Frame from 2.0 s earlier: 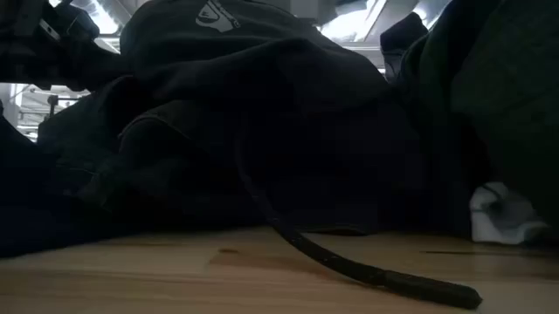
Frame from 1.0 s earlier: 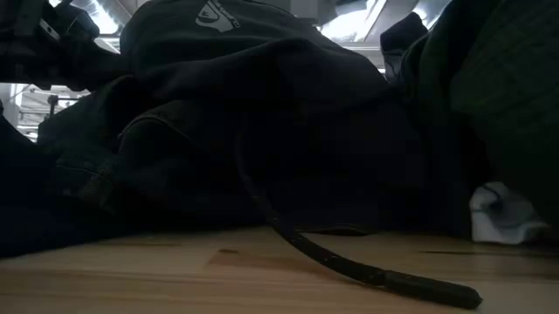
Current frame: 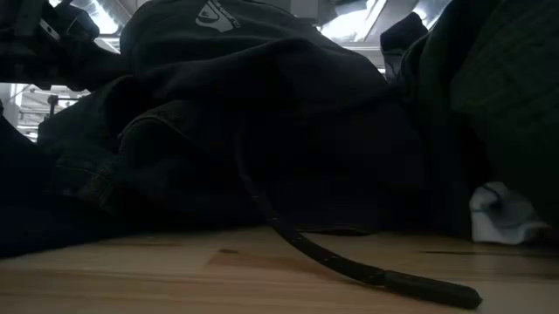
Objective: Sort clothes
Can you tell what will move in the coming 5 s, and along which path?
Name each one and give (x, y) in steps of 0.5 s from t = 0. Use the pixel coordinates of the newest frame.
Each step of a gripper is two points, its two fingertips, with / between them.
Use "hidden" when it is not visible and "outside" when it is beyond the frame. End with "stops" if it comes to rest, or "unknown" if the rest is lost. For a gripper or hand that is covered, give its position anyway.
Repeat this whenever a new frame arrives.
black drawstring garment with logo: (266, 100) (266, 100) (266, 100) (266, 100) (266, 100) (266, 100) (266, 100) (266, 100) (266, 102) (273, 84) (282, 59)
robot's left gripper: (144, 66)/(144, 66) (144, 66)/(144, 66) (139, 26)/(139, 26) (131, 8)/(131, 8) outside outside outside outside stops
robot's right gripper: (446, 38)/(443, 39) (440, 42)/(438, 44) (440, 32)/(438, 35) (434, 22)/(432, 24) outside outside outside outside/(324, 3) (323, 30)/(314, 50) (310, 23)/(304, 41) (303, 9)/(301, 12)

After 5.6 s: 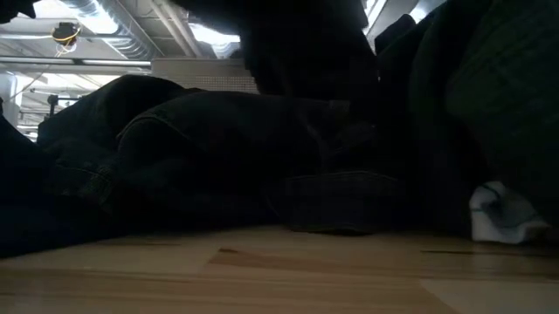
black drawstring garment with logo: (293, 31) (306, 21) (312, 14) (293, 17) hidden hidden hidden hidden hidden hidden hidden
robot's right gripper: outside outside outside outside (269, 37)/(270, 36) (271, 74)/(274, 72) (275, 29)/(279, 28) outside outside (335, 12)/(316, 29) (319, 12)/(298, 29)

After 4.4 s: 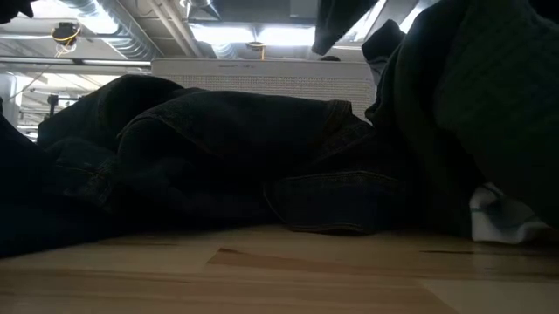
dark blue jeans: (197, 166) (197, 166) (197, 166) (192, 159) (186, 151) (181, 143) (176, 140) (172, 142) (167, 150) (165, 156) (166, 150)
white striped sock: (397, 70) (397, 70) hidden (380, 72) (385, 65) (391, 57) (387, 59) (391, 64) (386, 75) (382, 81) (396, 70)
dark green cloth: (480, 113) (480, 113) (480, 113) (470, 119) (463, 126) (457, 134) (449, 143) (448, 149) (446, 159) stops
robot's left gripper: outside outside outside outside outside (155, 24)/(155, 24) (147, 83)/(147, 83) (162, 111)/(162, 111) (171, 97)/(171, 97) (170, 87)/(170, 87) (146, 34)/(146, 34)
robot's right gripper: (340, 15)/(323, 29) (320, 4)/(299, 24) (310, 96)/(292, 94) (266, 107)/(274, 85) (253, 100)/(268, 83) (235, 73)/(252, 56) (215, 66)/(228, 45) (197, 72)/(210, 54) (185, 100)/(198, 84) (188, 123)/(196, 109) (195, 107)/(198, 102)

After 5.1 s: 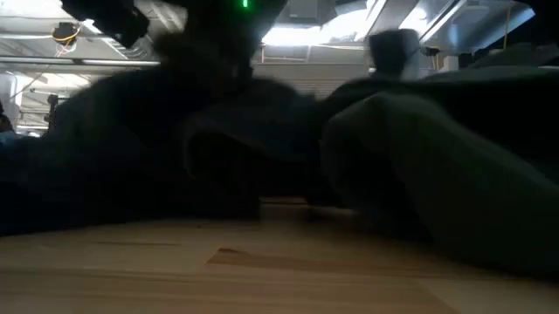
dark blue jeans: (166, 148) (142, 88) (131, 49) (165, 63) (196, 34) (245, 22) (266, 26) (258, 48) (289, 46) (290, 52) (280, 60)
white striped sock: (399, 67) (352, 111) (314, 145) stops
dark green cloth: (445, 161) (436, 173) (428, 184) stops
robot's left gripper: (142, 31)/(142, 31) (121, 41)/(121, 41) (114, 31)/(114, 31) stops
robot's right gripper: (191, 90)/(194, 86) outside outside outside outside outside outside (269, 0)/(273, 1) outside outside (264, 20)/(270, 20)

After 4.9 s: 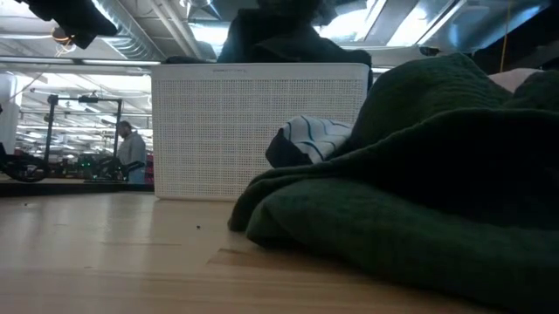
dark blue jeans: (279, 59) (281, 64) (283, 69) (279, 87) hidden hidden hidden hidden hidden hidden hidden
white striped sock: (314, 144) (314, 144) (314, 144) (314, 144) (314, 144) (314, 144) (314, 144) (314, 144) (314, 144) (308, 124) (299, 100)
robot's right gripper: (266, 12)/(271, 12) (252, 50)/(259, 50) (248, 14)/(262, 21) outside/(268, 2) (245, 75)/(261, 77) (239, 73)/(255, 77) outside outside outside/(315, 1) (327, 96)/(316, 94) (326, 104)/(326, 104)

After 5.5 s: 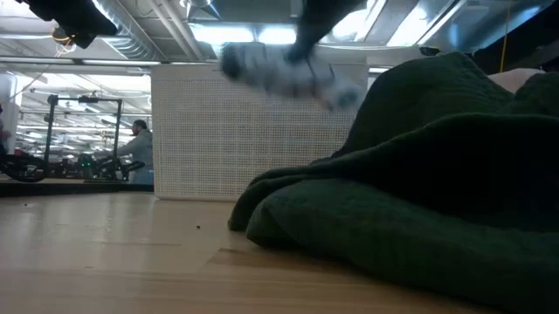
white striped sock: (291, 75) hidden (303, 4) (283, 10) (271, 22) (264, 38) (260, 51) hidden hidden hidden hidden
robot's right gripper: (297, 37)/(297, 37) outside outside outside outside outside (263, 21)/(267, 23) outside outside outside (546, 81)/(501, 86)

